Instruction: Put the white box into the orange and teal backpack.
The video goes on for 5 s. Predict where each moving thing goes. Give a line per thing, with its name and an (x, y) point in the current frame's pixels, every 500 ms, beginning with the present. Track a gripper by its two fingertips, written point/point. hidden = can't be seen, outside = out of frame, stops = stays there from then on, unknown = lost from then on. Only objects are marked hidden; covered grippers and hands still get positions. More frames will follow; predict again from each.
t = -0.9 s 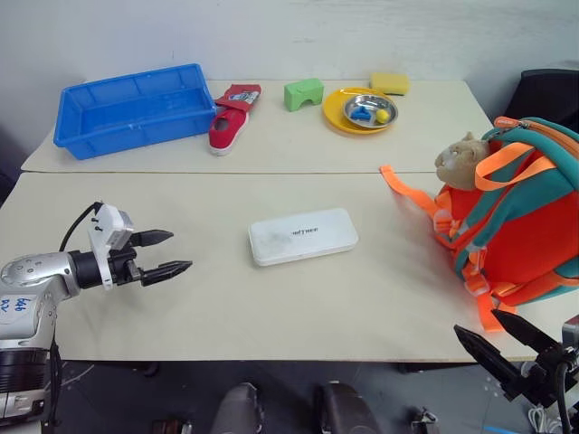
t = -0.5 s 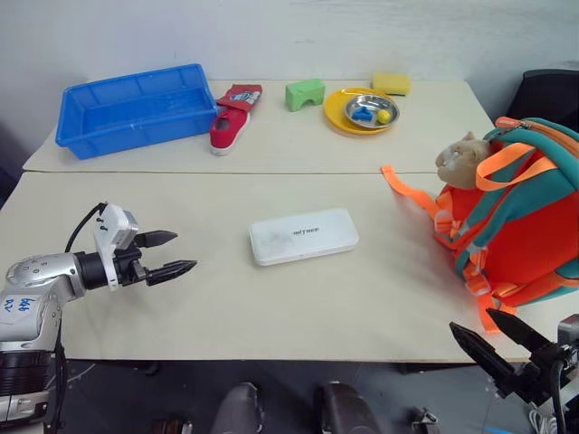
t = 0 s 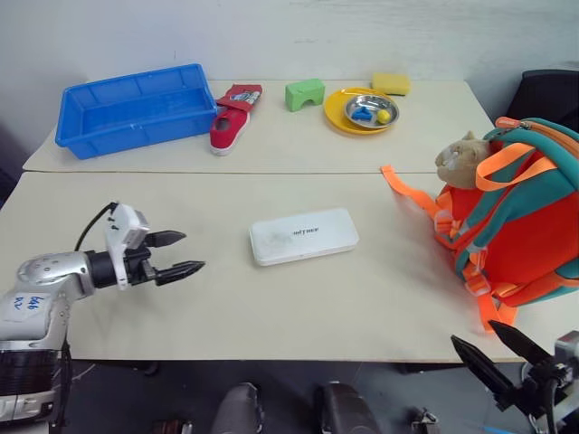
white box: (304, 236) (304, 236) (304, 236) (304, 236) (305, 237) (306, 238) (309, 237) (312, 234) (321, 224) (320, 198) (299, 166)
beige plush zipper charm: (464, 164) (464, 164) (464, 164) (464, 164) (464, 164) (464, 164) (464, 164) (464, 164) (464, 164) (468, 161) (475, 149)
left gripper: (186, 235)/(205, 263) (204, 227)/(223, 242) (231, 235)/(241, 240) (248, 242)/(251, 244) (251, 238)/(251, 241) (254, 234)/(251, 237) (270, 234)/(263, 239) (291, 237)/(284, 241) (298, 231)/(291, 236) (296, 210)/(289, 215) (279, 183)/(272, 189)
right gripper: (451, 335)/(489, 320) (396, 264)/(422, 253) (364, 226)/(375, 221) (355, 225)/(358, 223) (359, 228)/(363, 226) (364, 232)/(367, 229) (362, 237)/(365, 234) (366, 244)/(368, 242) (421, 271)/(457, 265) (444, 228)/(487, 230) (456, 196)/(496, 201)

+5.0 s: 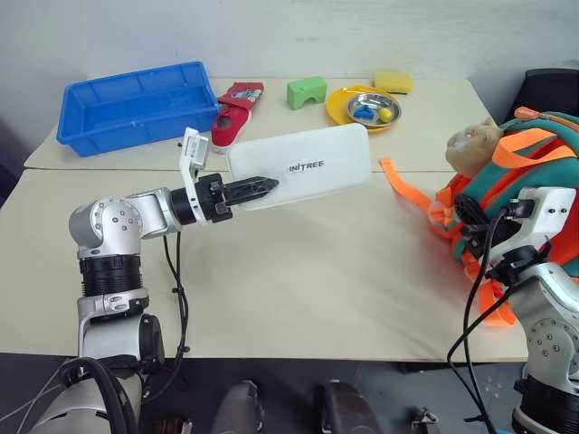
white box: (299, 166) (244, 109) (279, 130) (315, 151) (351, 183) hidden hidden hidden hidden hidden hidden
orange and teal backpack: (527, 204) (476, 206) (474, 218) (472, 231) (471, 242) (463, 234) (456, 228) (453, 230) (448, 231) stops
beige plush zipper charm: (475, 149) (375, 186) (381, 201) (387, 217) (394, 233) (378, 223) (364, 215) (363, 210) (334, 199) (324, 235) (309, 251)
left gripper: (279, 183)/(272, 189) (230, 130)/(224, 139) (256, 149)/(251, 153) (283, 168)/(277, 168) (317, 194)/(310, 189) (324, 201)/(319, 177) (327, 208)/(329, 164) (359, 227)/(357, 175) (330, 208)/(328, 183) (318, 242)/(319, 225) (286, 262)/(289, 236)
right gripper: (456, 196)/(496, 201) (390, 245)/(423, 218) (407, 268)/(435, 237) (425, 290)/(447, 257) (439, 308)/(457, 272) (418, 294)/(438, 263) (400, 285)/(422, 256) (398, 287)/(421, 259) (402, 287)/(424, 259) (411, 281)/(432, 256) (441, 283)/(463, 264)

